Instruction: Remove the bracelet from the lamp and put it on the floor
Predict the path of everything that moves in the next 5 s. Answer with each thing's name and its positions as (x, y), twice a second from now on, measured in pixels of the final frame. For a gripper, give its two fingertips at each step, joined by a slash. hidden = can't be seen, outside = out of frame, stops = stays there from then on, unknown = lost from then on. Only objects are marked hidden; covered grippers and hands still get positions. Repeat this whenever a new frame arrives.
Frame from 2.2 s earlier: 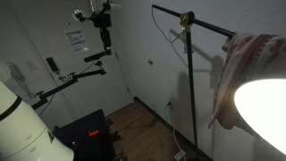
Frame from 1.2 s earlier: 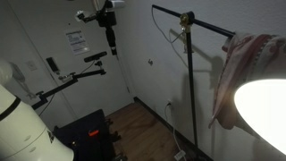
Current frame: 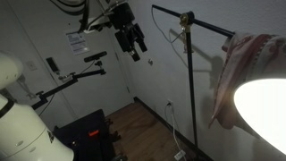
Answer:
gripper: (138, 61)/(144, 52) (138, 41)/(142, 35) (137, 34)/(140, 28) (148, 22)/(149, 18) (162, 19)/(158, 17) (167, 17)/(163, 17) (168, 16)/(163, 16) (166, 13)/(158, 18) (167, 14)/(156, 23) (171, 16)/(158, 29) (172, 14)/(159, 30)

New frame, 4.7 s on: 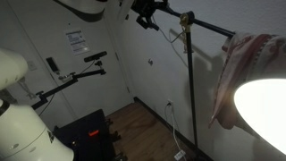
gripper: (172, 14)/(159, 29) (171, 17)/(158, 32) (170, 18)/(157, 34) (169, 20)/(156, 36) (170, 19)/(157, 35) (174, 16)/(162, 34) (175, 18)/(163, 36) (175, 20)/(164, 36) (177, 21)/(166, 38) (179, 23)/(170, 35) (177, 27)/(175, 29)

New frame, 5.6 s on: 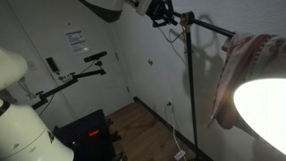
clear bracelet with keys: (185, 34) (182, 28) (176, 25) (174, 23) (174, 23) (167, 20) (159, 17) (158, 17) (157, 17) (151, 16) (144, 23)
gripper: (176, 25)/(176, 25) (166, 18)/(166, 18) (160, 15)/(160, 15) (158, 15)/(158, 16) (158, 16)/(158, 16) (150, 15)/(150, 15) (145, 14)/(145, 14) (144, 13)/(144, 13) (143, 13)/(143, 13) (139, 12)/(139, 12) (136, 13)/(136, 13)

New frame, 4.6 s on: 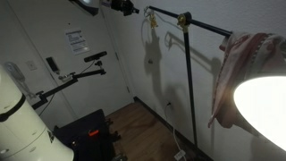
clear bracelet with keys: (149, 16) (143, 25) (141, 33) (145, 37) (139, 45) (138, 51) (139, 53) (137, 60) (134, 69) (137, 73) (142, 77)
gripper: (138, 12)/(138, 12) (136, 14)/(136, 14) (138, 18)/(138, 18) (138, 25)/(138, 25) (138, 35)/(138, 35) (136, 41)/(136, 41) (136, 43)/(136, 43) (134, 49)/(134, 49) (131, 58)/(131, 58) (137, 63)/(137, 63) (139, 65)/(139, 65)

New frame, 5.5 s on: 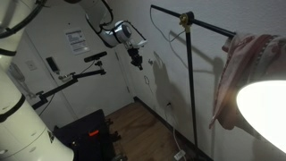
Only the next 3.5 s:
clear bracelet with keys: (147, 80) (146, 89) (144, 93) (145, 93) hidden hidden hidden hidden
gripper: (141, 70)/(141, 70) (141, 79)/(141, 79) (141, 82)/(141, 82) (141, 82)/(141, 82) (145, 86)/(145, 86) (147, 88)/(145, 89) (148, 86)/(143, 90) (148, 85)/(142, 89)

